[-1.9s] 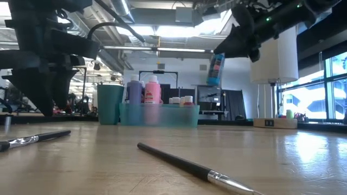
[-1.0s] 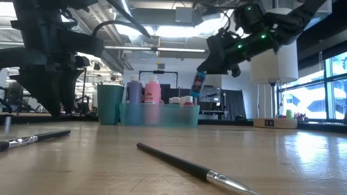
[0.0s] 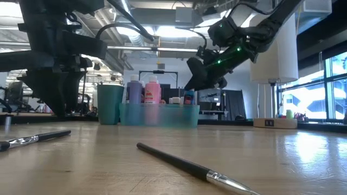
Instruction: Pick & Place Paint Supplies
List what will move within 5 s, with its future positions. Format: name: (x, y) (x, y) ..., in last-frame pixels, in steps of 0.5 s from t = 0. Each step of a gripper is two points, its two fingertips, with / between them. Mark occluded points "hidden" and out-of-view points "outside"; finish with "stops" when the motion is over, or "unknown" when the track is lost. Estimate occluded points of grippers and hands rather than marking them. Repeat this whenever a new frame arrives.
blue paint bottle: (189, 100) (189, 104) (189, 107) (189, 111) stops
robot's left gripper: (75, 108)/(65, 113) (75, 108)/(65, 113) (77, 108)/(67, 113) (77, 108)/(67, 113) (77, 108)/(67, 113) (75, 109)/(64, 113) (73, 110)/(62, 114) (50, 114)/(26, 113) (53, 74)/(8, 70) (43, 80)/outside (24, 77)/outside
robot's right gripper: (185, 88)/(189, 89) (185, 100)/(189, 100) (185, 100)/(189, 101) (185, 100)/(189, 101) (183, 101)/(190, 102) (183, 101)/(191, 102) (188, 93)/(196, 94) (190, 78)/(196, 80) (205, 49)/(202, 62) (215, 10)/(208, 32) (213, 4)/(207, 28)

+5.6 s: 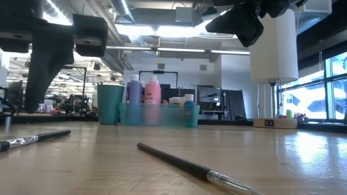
black paintbrush: (33, 139) (33, 139) (33, 139) (33, 139) (33, 139) (32, 139) (27, 136) (31, 134) (43, 115) hidden hidden
robot's left gripper: (36, 104)/outside (28, 120)/outside (48, 120)/outside (36, 137)/outside (32, 140)/outside (13, 147)/outside (2, 149)/(1, 149) (16, 138)/(16, 138) (32, 126)/(32, 126) (94, 64)/(94, 64) outside
robot's right gripper: (215, 1)/(208, 27) (215, 3)/(208, 28) (215, 3)/(208, 28) outside/(209, 24) stops

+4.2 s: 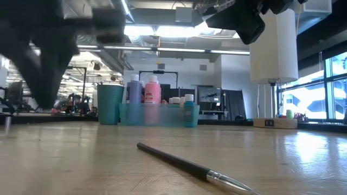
black paintbrush: (48, 104) hidden hidden hidden (112, 28) (110, 44) (108, 63) (109, 71) (110, 79) (112, 85) hidden
robot's left gripper: (51, 103)/(51, 103) (123, 25)/(123, 25) outside outside outside (110, 28)/(110, 28) (108, 44)/(108, 44) (111, 53)/(111, 53) (114, 60)/(114, 60) (114, 67)/(114, 67) (113, 68)/(115, 67)
robot's right gripper: outside/(209, 23) outside/(209, 23) outside/(210, 22) outside/(210, 22) outside/(210, 22) outside/(210, 22) (218, 2)/(209, 28) (214, 7)/(206, 31) stops

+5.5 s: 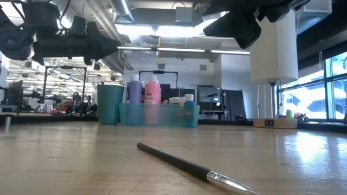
robot's left gripper: (117, 48)/(120, 44) (123, 41)/(122, 32) (122, 28)/(116, 17) (122, 28)/(115, 16) (123, 37)/(116, 26) (122, 36)/(116, 26) (123, 41)/(116, 31) stops
robot's right gripper: (214, 7)/(206, 31) outside/(209, 14) outside outside outside outside outside outside outside outside outside

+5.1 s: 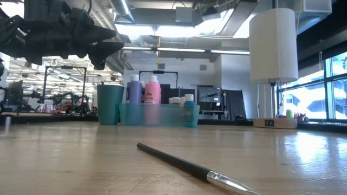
yellow paint bottle: hidden hidden hidden hidden hidden hidden hidden hidden (273, 9) (238, 5) (206, 11)
robot's right gripper: outside outside outside outside outside outside outside outside outside/(304, 1) outside outside/(214, 1)

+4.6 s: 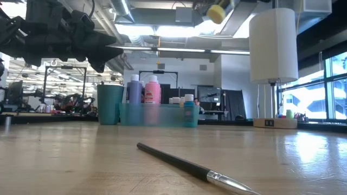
yellow paint bottle: (225, 4) (201, 19) (190, 49) (179, 61) (182, 68) (182, 71) (173, 53) (155, 42) (158, 40) stops
robot's left gripper: (122, 49)/(116, 40) (122, 49)/(116, 40) (122, 49)/(116, 40) (122, 50)/(117, 41) (123, 49)/(117, 40) (121, 37)/(114, 26) (113, 40)/(102, 27) (131, 30)/(121, 20) (155, 46)/(149, 36) (156, 44)/(150, 34) (157, 45)/(150, 33)
robot's right gripper: outside (204, 1)/(206, 8) (191, 38)/(194, 42) (181, 49)/(184, 53) (178, 64)/(181, 66) (182, 59)/(186, 63) (176, 35)/(179, 41) (160, 19)/(163, 28) (159, 19)/(162, 27) stops

